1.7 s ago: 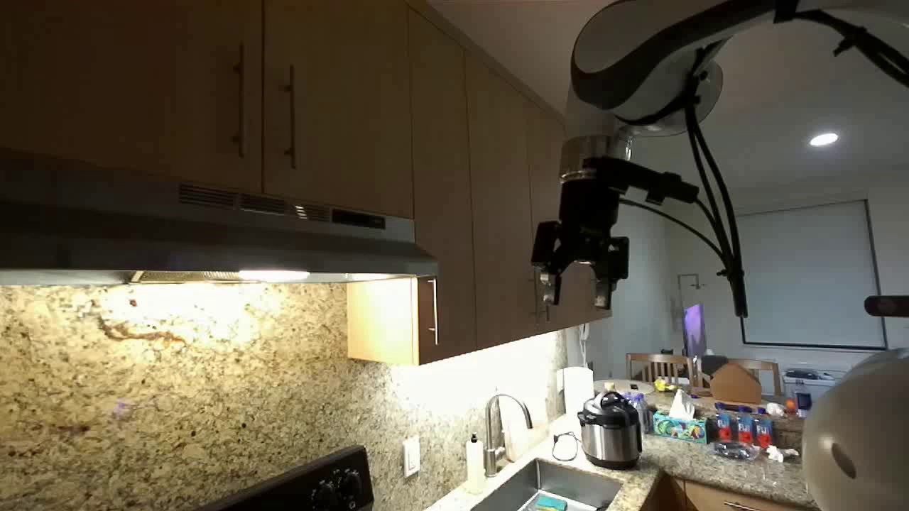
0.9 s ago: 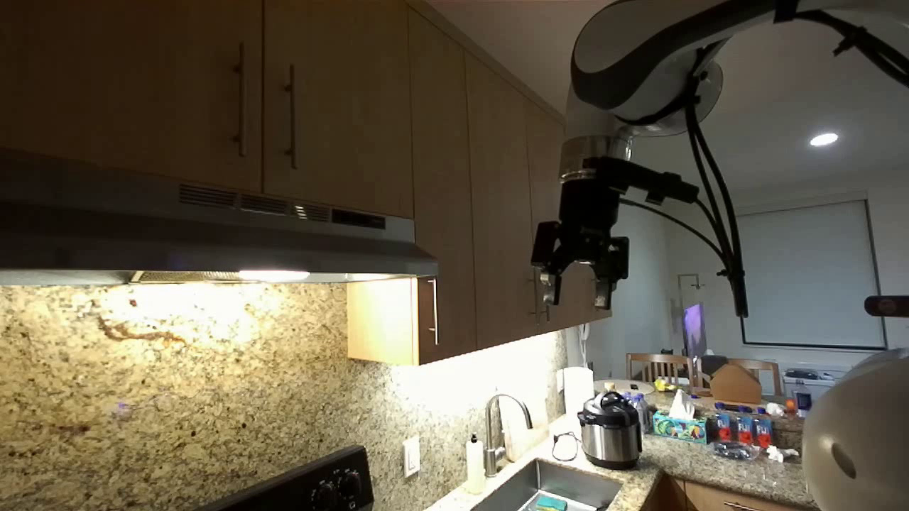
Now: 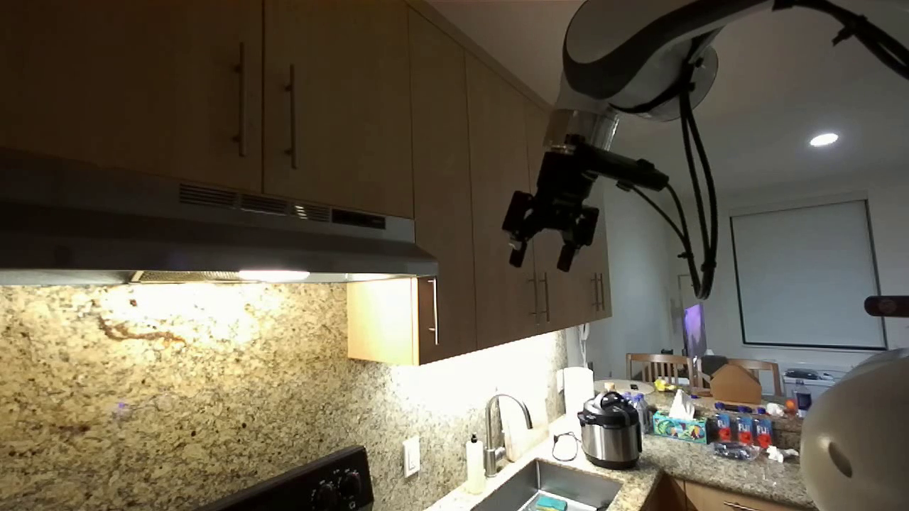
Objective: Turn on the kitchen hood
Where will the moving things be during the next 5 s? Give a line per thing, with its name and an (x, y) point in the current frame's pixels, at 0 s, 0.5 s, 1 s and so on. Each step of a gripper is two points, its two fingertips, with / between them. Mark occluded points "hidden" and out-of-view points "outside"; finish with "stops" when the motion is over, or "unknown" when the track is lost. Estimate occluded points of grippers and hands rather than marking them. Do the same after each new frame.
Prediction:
gripper: (561, 270)/(516, 266) (522, 229)/(482, 224) (505, 232)/(466, 229) (501, 231)/(462, 229) (460, 238)/(421, 237) (451, 201)/(417, 199) (426, 202)/(396, 201) (423, 207)/(394, 206) (406, 222)/(376, 224) (393, 215)/(362, 216) (378, 217)/(347, 218)

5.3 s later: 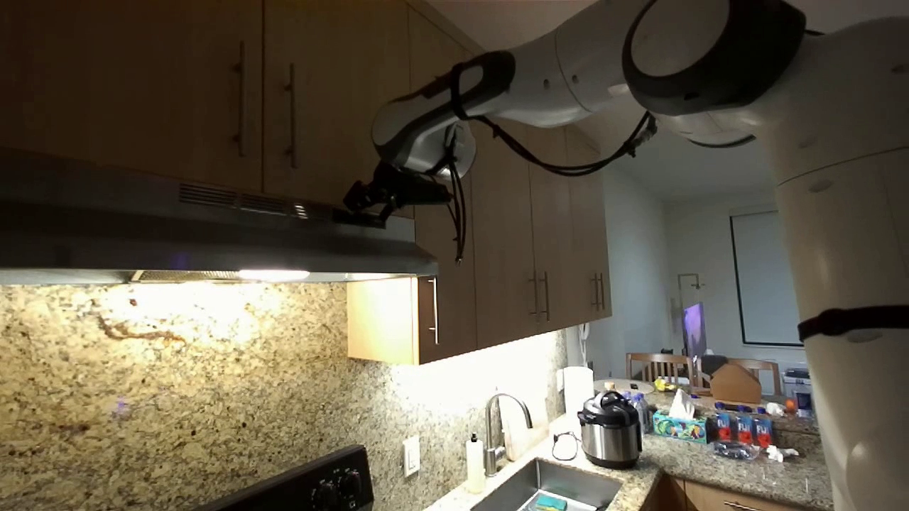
gripper: (381, 220)/(350, 221) (378, 220)/(347, 221) (379, 222)/(347, 221) (380, 224)/(348, 222) (393, 232)/(361, 230) (392, 233)/(360, 229) (385, 201)/(353, 192) (387, 178)/(356, 165) (390, 193)/(359, 179) (409, 208)/(378, 200) (399, 228)/(362, 220)

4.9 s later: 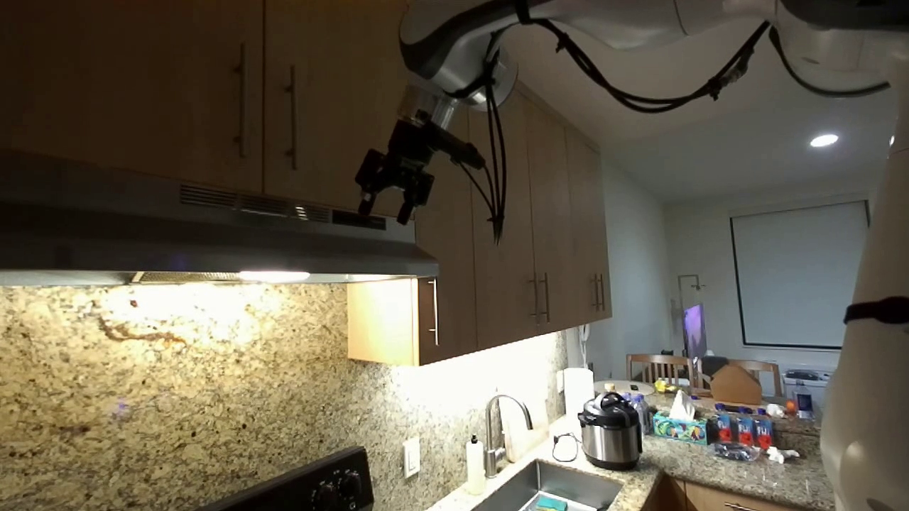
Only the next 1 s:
gripper: (401, 222)/(365, 214) (409, 268)/(366, 260) (437, 297)/(390, 291)

